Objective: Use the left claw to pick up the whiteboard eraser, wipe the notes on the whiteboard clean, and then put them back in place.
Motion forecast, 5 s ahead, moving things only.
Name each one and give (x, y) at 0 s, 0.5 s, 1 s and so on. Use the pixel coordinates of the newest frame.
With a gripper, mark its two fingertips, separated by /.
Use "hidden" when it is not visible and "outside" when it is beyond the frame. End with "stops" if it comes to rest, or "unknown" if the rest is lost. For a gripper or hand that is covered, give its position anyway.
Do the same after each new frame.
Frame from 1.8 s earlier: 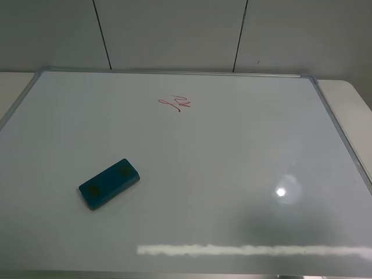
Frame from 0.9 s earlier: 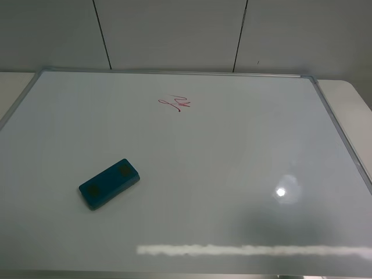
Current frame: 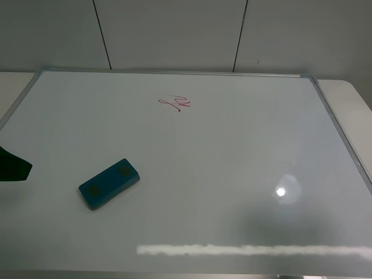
blue whiteboard eraser: (109, 184) (109, 184) (109, 184) (109, 184) (110, 185) (110, 187) (109, 188) (107, 164) (113, 126) (131, 104) (138, 104)
black robot gripper: outside (10, 172)/(40, 196) (52, 171)/(80, 195) (93, 170)/(119, 194) (96, 174)/(118, 195) (100, 177)/(117, 195) (101, 180)/(116, 196) (100, 156)/(115, 170) (106, 120)/(121, 131) (124, 99)/(139, 109) (131, 100)/(146, 109)

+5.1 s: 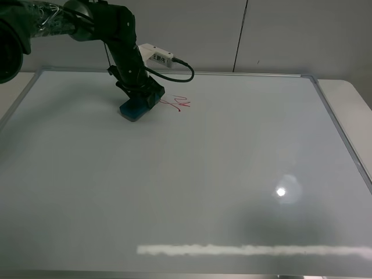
blue whiteboard eraser: (139, 106) (175, 114) (188, 117) (162, 105) (152, 99) (175, 106) (187, 113) (186, 112) (184, 112) (172, 109) (147, 102)
black robot gripper: (133, 101)/(147, 110) (168, 109)/(182, 119) (181, 112)/(196, 122) (155, 100)/(170, 109) (146, 94)/(160, 103) (169, 101)/(183, 110) (180, 107)/(195, 117) (179, 107)/(194, 117) (177, 107)/(192, 116) (165, 103)/(180, 113) (140, 97)/(156, 107)

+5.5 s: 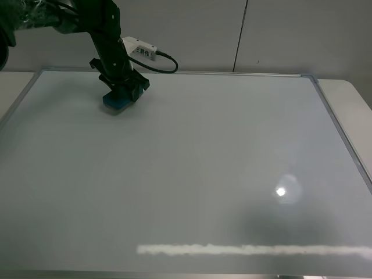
blue whiteboard eraser: (123, 96) (94, 74) (59, 90) (33, 121) (42, 136) (49, 145) (53, 147) (58, 148) stops
black robot gripper: (116, 91)/(132, 101) (85, 68)/(106, 78) (48, 84)/(73, 92) (21, 115)/(48, 121) (30, 131)/(56, 136) (35, 138)/(63, 143) (34, 133)/(68, 138) (33, 127)/(73, 134) outside outside outside

